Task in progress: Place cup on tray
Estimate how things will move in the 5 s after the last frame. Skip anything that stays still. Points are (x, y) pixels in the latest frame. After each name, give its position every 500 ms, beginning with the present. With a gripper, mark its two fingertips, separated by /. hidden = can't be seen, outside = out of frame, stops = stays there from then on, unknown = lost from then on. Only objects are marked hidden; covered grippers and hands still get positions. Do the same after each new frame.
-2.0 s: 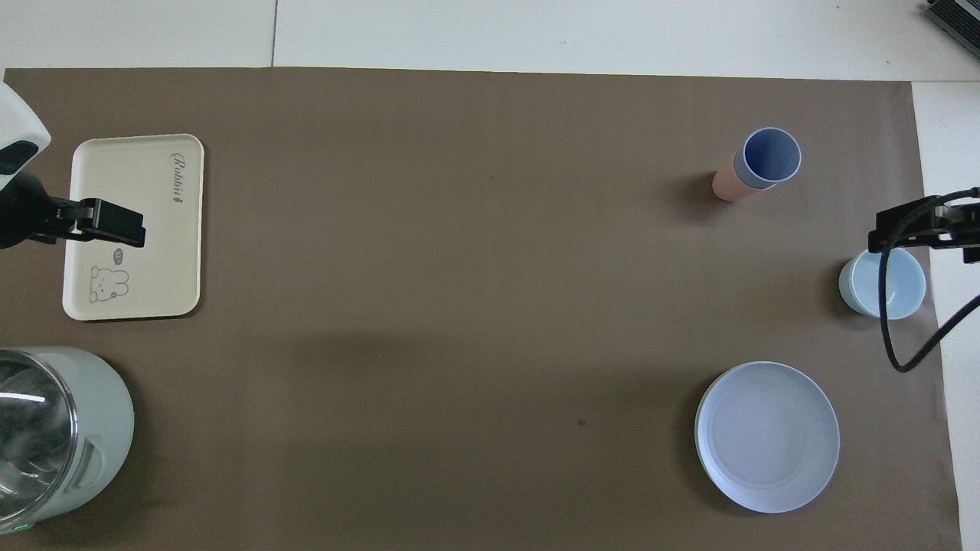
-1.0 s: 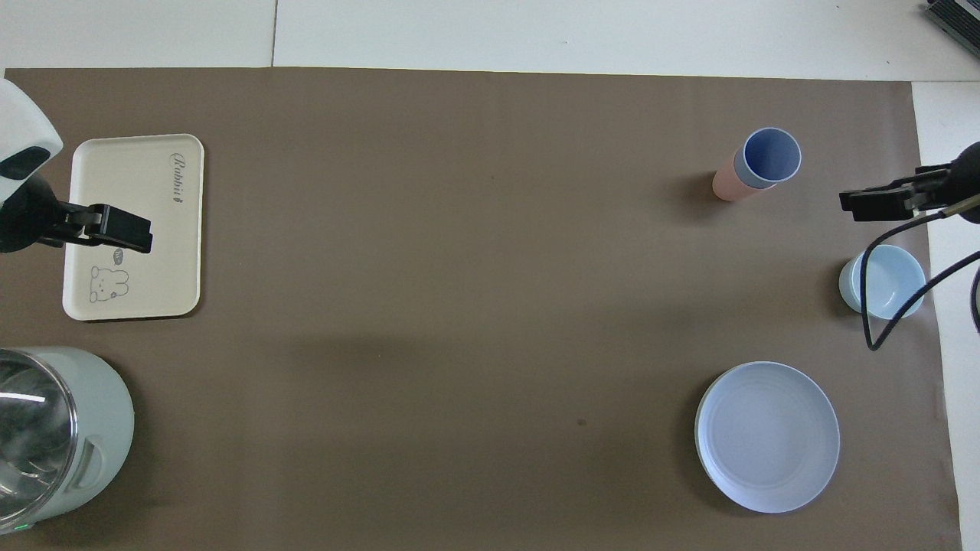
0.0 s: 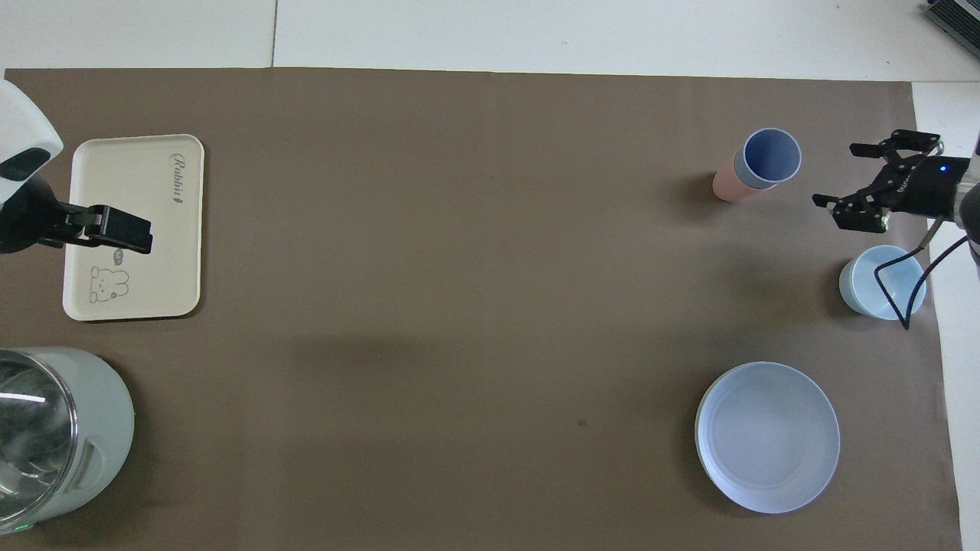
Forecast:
blue ribbed cup: (758, 164) (758, 164) (758, 164) (757, 164) (755, 151) (745, 142) (679, 189) (637, 226) (603, 253) stops
pink cup: (746, 171) (746, 171) (746, 171) (744, 171) (744, 162) (744, 162) (697, 218) hidden hidden hidden hidden
robot's left gripper: (143, 243)/(60, 238) (143, 243)/(60, 238) (143, 243)/(60, 237) (143, 243)/(60, 237) (143, 243)/(60, 237) (143, 243)/(60, 237) (160, 264)/(81, 258) (289, 202)/(234, 227) (456, 164)/(414, 203) (556, 214)/(513, 240) (560, 239)/(544, 247)
robot's right gripper: (852, 149)/(816, 196) (805, 162)/(776, 203) (764, 153)/(736, 192) (757, 146)/(728, 183) (754, 135)/(726, 170) (760, 127)/(723, 166) (701, 175)/(655, 218) (645, 202)/(609, 256) (612, 211)/(583, 268) stops

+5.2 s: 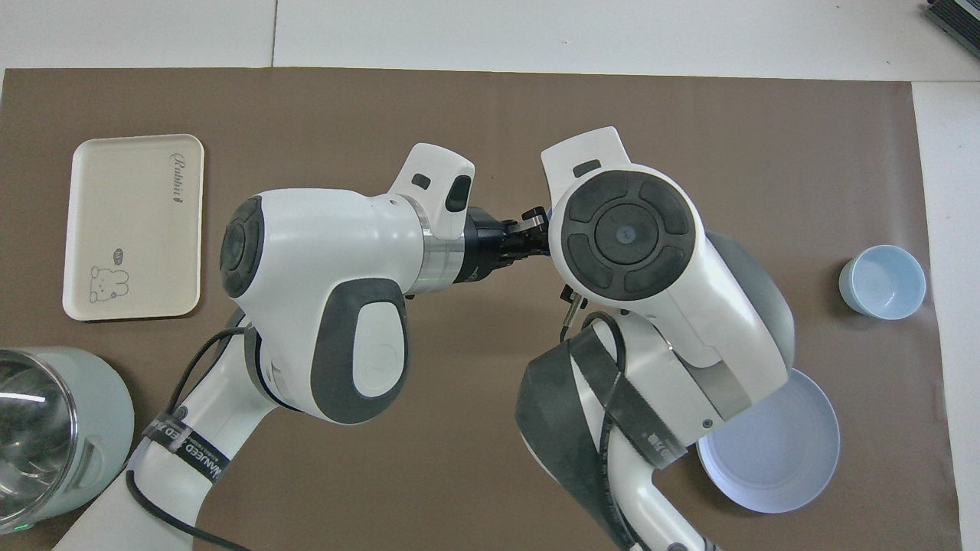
blue ribbed cup: (599, 259) (598, 249) (574, 213) (538, 173) (409, 147) (246, 151) (82, 165) (96, 184) (111, 189) stops
pink cup: hidden hidden hidden hidden (658, 205) (692, 166) (726, 128) (745, 148) (741, 160) stops
robot's left gripper: (554, 237)/(547, 241) (552, 234)/(546, 237) (541, 211)/(536, 214) (504, 171)/(501, 174) (358, 135)/(355, 138) (180, 130)/(176, 131) (30, 157)/(25, 157) (60, 181)/(56, 181) (76, 182)/(61, 185) (85, 171)/(33, 181) (31, 194)/outside
robot's right gripper: (616, 210)/(586, 267) (616, 208)/(586, 265) (616, 196)/(583, 252) (616, 197)/(582, 250) (665, 170)/(626, 219) (747, 106)/(707, 146) (739, 99)/(703, 128) (757, 125)/(721, 153) (749, 136)/(714, 164) (761, 124)/(717, 155) (762, 106)/(713, 146)

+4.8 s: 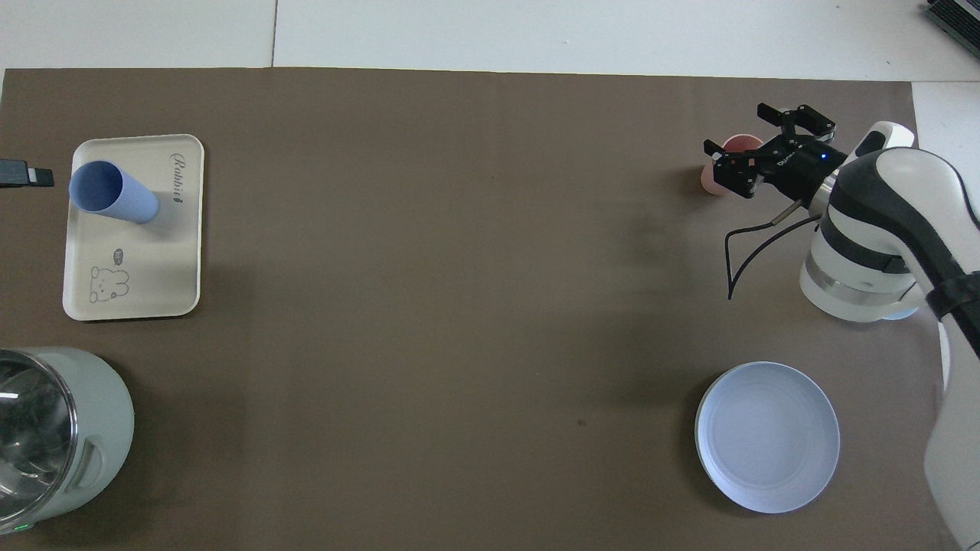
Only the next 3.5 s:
robot's left gripper: (42, 178)/outside (89, 203)/(15, 198) (109, 241)/(24, 236) (112, 271)/(27, 266) (109, 257)/(24, 252) (108, 256)/(23, 251) (95, 250)/(6, 245) (78, 241)/outside
robot's right gripper: (756, 109)/(706, 143) (775, 101)/(726, 144) (835, 118)/(779, 164) (873, 186)/(803, 203) (916, 260)/(836, 252) (953, 289)/(867, 276) (956, 296)/(868, 287) (958, 300)/(871, 292)

